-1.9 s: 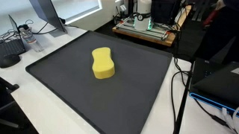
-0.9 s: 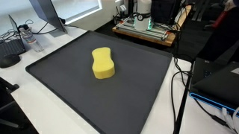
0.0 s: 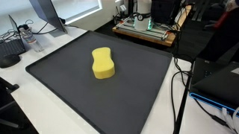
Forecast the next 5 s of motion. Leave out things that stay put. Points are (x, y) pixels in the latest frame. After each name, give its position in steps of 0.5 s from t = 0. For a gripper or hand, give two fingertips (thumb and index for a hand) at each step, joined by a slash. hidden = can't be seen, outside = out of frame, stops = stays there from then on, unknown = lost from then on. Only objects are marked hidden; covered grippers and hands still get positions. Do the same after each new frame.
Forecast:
human hand: (229, 9)/(226, 11) (228, 9)/(224, 11) (227, 9)/(223, 12) (227, 11)/(223, 13) (228, 14)/(225, 16) (227, 13)/(223, 16) (219, 11)/(215, 14) (215, 12)/(211, 14) (215, 12)/(211, 14) (213, 12)/(209, 15) (211, 13)/(207, 15)
gripper: outside outside (131, 17)/(146, 21) (133, 32)/(148, 35) (128, 40)/(145, 45) (124, 45)/(141, 51) (125, 45)/(141, 52) (118, 52)/(132, 63) (111, 53)/(119, 69) (109, 50)/(111, 67) (91, 53)/(92, 69)

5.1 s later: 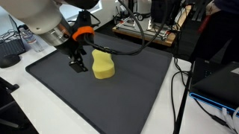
human hand: (210, 13)/(207, 15) (209, 13)/(205, 15) (209, 13)/(205, 16) (209, 13)/(205, 16) (209, 13)/(205, 15) (208, 12)/(204, 15) (208, 10)/(204, 13) (208, 8)/(205, 11) (208, 6)/(205, 9) outside outside
gripper: (85, 54)/(86, 70) (75, 51)/(77, 62) (72, 48)/(74, 59) (72, 48)/(76, 58) (74, 45)/(76, 51) (71, 47)/(73, 48) (70, 44)/(72, 43) (72, 37)/(73, 36) (72, 36)/(72, 35) (79, 37)/(77, 35) (89, 33)/(88, 32)

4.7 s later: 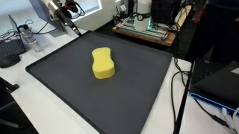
gripper: (81, 36)/(79, 34) (95, 32)/(94, 31) (108, 29)/(108, 29) (111, 26)/(114, 27) (111, 25)/(116, 26) (112, 25)/(121, 24) (112, 31)/(127, 28) (102, 45)/(116, 46) (95, 54)/(106, 57) (91, 62)/(102, 66) (90, 65)/(101, 70)

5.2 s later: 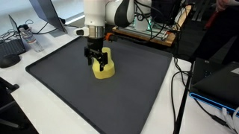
gripper: (91, 65)/(101, 70) (92, 66)/(102, 72) (93, 68)/(102, 73) (95, 70)/(100, 73) (97, 71)/(98, 72) (97, 71)/(98, 72) (97, 71)/(98, 72) (97, 71)/(98, 72) (97, 71)/(98, 72) (93, 69)/(99, 72) (88, 64)/(99, 69)

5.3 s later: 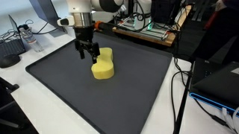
human hand: (220, 9)/(215, 11) (218, 11)/(211, 16) (215, 14)/(206, 21) (212, 16)/(201, 25) (207, 19)/(196, 28) (202, 21)/(192, 31) (211, 22)/(202, 24) (223, 19)/(215, 15) (218, 10)/(214, 13) (220, 10)/(216, 13) (222, 10)/(219, 12)
gripper: (84, 59)/(95, 64) (77, 49)/(87, 55) (77, 55)/(86, 60) (76, 64)/(84, 66) (77, 68)/(84, 70) (78, 67)/(85, 67) (78, 63)/(85, 60) (79, 61)/(88, 61) (79, 60)/(89, 65) (80, 56)/(90, 67) (78, 53)/(88, 68)

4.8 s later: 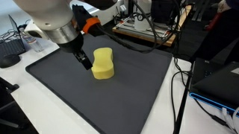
human hand: (222, 10)/(218, 12) (223, 9)/(220, 11) (224, 8)/(221, 10) (223, 8)/(219, 10) (221, 8)/(217, 10) (219, 7)/(215, 9) (218, 8)/(214, 10) (217, 8)/(213, 10) stops
gripper: (78, 54)/(88, 67) (81, 54)/(90, 69) (86, 50)/(95, 64) (88, 45)/(97, 58) (96, 51)/(107, 63) (105, 56)/(116, 65) (102, 49)/(114, 54) (104, 44)/(117, 45) (105, 42)/(117, 40) (100, 40)/(111, 37) (92, 41)/(101, 40)

